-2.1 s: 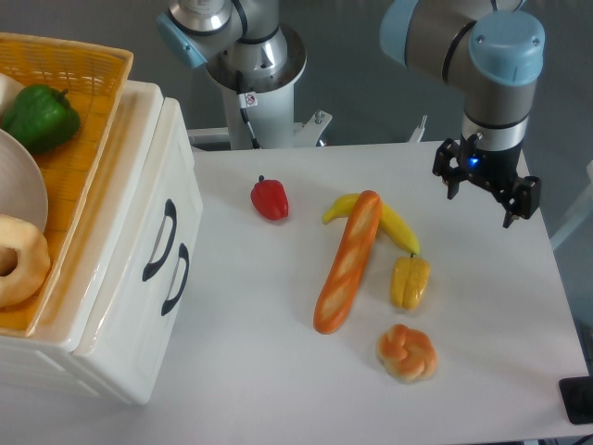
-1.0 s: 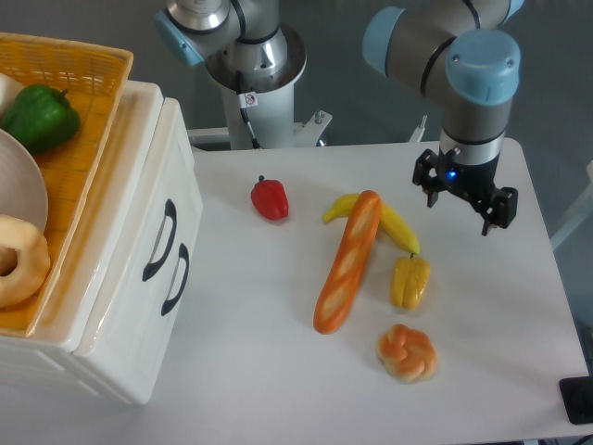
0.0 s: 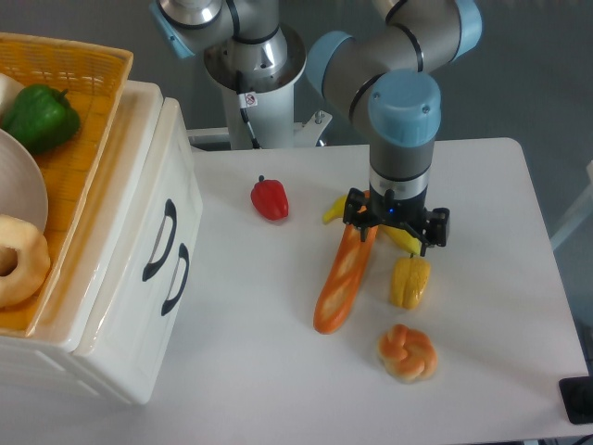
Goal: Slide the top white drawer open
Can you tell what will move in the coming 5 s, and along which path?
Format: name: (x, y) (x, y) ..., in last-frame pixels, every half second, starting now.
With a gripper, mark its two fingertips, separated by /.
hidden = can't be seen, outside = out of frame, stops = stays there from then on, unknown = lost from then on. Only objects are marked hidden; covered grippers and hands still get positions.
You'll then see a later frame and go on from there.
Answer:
gripper: (421, 250)/(366, 238) (397, 258)/(341, 250) (358, 267)/(302, 261) (322, 274)/(266, 268) (290, 266)/(233, 260) (270, 254)/(212, 250) (247, 244)/(189, 242) (237, 239)/(178, 236) (232, 244)/(173, 239) stops

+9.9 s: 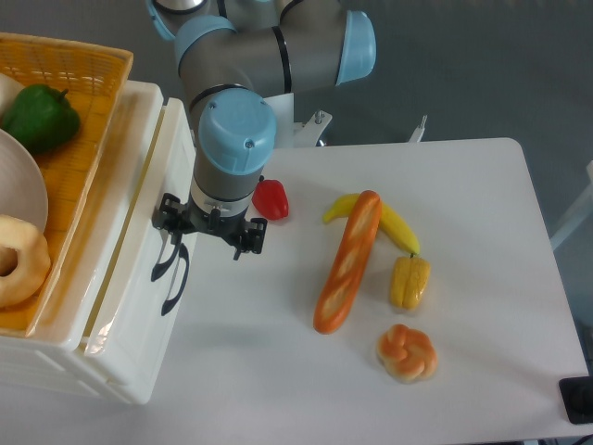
white drawer with black handle: (96, 235) (104, 236) (122, 238) (141, 240) (156, 241) (162, 242) (168, 242) (173, 243) stops
gripper: (235, 254)/(178, 240) (243, 254)/(186, 241) (264, 254)/(207, 241) (283, 256)/(226, 245) (297, 257)/(241, 246) (305, 256)/(249, 246) (312, 257)/(255, 247) stops

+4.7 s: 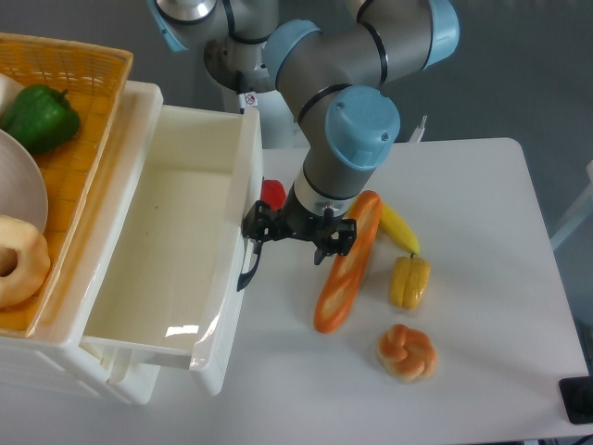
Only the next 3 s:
gripper: (314, 259)/(258, 249) (315, 259)/(260, 249) (314, 257)/(259, 248) (321, 255)/(266, 246) (326, 255)/(271, 247) (345, 256)/(289, 248) (375, 254)/(319, 238)

